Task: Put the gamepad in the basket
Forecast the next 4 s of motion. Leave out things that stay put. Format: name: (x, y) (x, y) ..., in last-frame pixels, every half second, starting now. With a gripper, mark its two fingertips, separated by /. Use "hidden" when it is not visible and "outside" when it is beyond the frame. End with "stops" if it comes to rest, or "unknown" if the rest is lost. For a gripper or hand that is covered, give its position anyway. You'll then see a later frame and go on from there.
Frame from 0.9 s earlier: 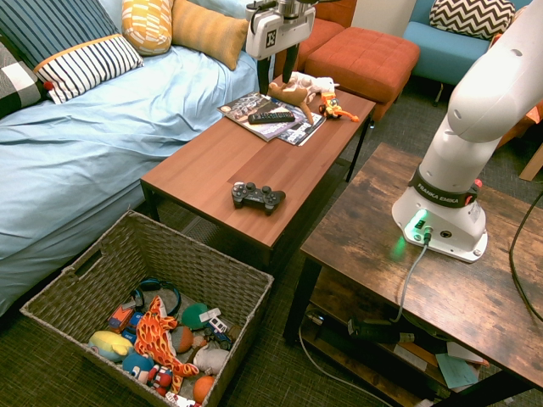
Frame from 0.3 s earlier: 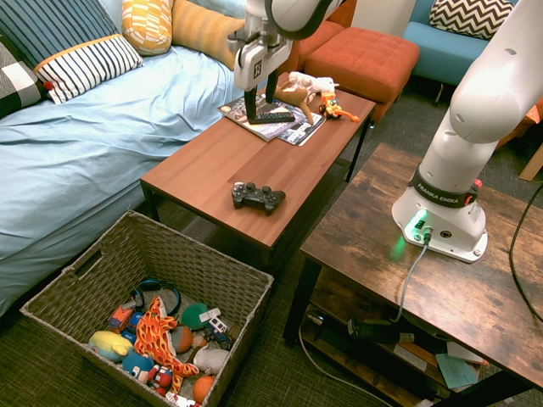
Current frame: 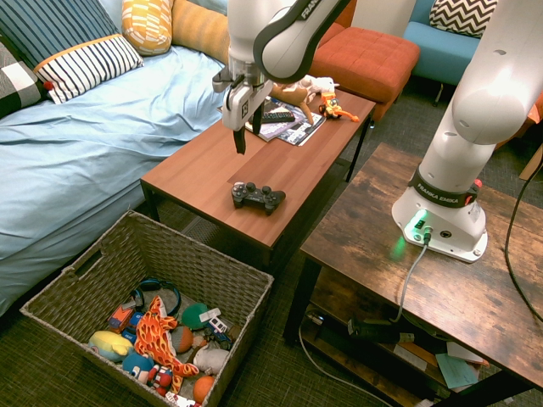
black gamepad: (258, 197) (258, 197) (258, 197) (258, 197) (260, 199) (232, 186) (165, 231) (163, 257) (166, 289)
gripper: (255, 131)/(242, 149) (253, 170)/(241, 188) (260, 188)/(248, 206) (262, 190)/(251, 207) (262, 193)/(253, 206) (232, 180)/(224, 191) (173, 212)/(164, 227) (160, 252)/(151, 268) (165, 287)/(156, 302)

